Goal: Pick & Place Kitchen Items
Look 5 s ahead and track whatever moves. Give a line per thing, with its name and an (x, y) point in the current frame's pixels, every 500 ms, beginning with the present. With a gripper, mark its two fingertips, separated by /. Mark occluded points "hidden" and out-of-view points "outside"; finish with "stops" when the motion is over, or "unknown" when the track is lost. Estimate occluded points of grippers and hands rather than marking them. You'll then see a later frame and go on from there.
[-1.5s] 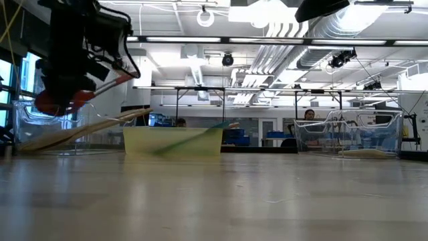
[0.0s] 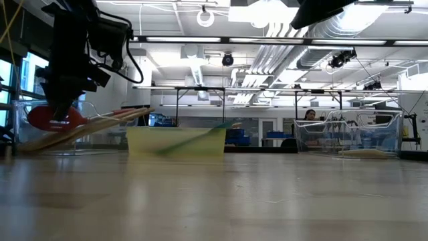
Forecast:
robot's left gripper: (57, 120)/(59, 122) (63, 121)/(65, 122) (65, 120)/(68, 122) (92, 97)/(95, 98) (152, 63)/(154, 59) (132, 30)/(132, 29) (112, 23)/(112, 23) (104, 30)/(104, 30) (104, 52)/(104, 52) (98, 70)/(98, 70) (96, 80)/(96, 80)
robot's right gripper: (319, 9)/(295, 24) (318, 11)/(294, 26) (318, 11)/(294, 26) (318, 13)/(294, 28) (329, 8)/(301, 27) outside outside outside (357, 27)/(357, 27) (346, 48)/(346, 48) (346, 50)/(346, 50)

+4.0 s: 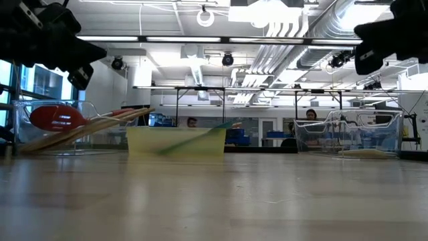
robot's left gripper: (104, 52)/(104, 52) (98, 70)/(98, 70) (96, 80)/(96, 80) (97, 83)/(97, 83) (97, 83)/(97, 83) (97, 79)/(97, 79) (97, 54)/(97, 54) stops
robot's right gripper: (357, 27)/(357, 27) (346, 48)/(346, 48) stops

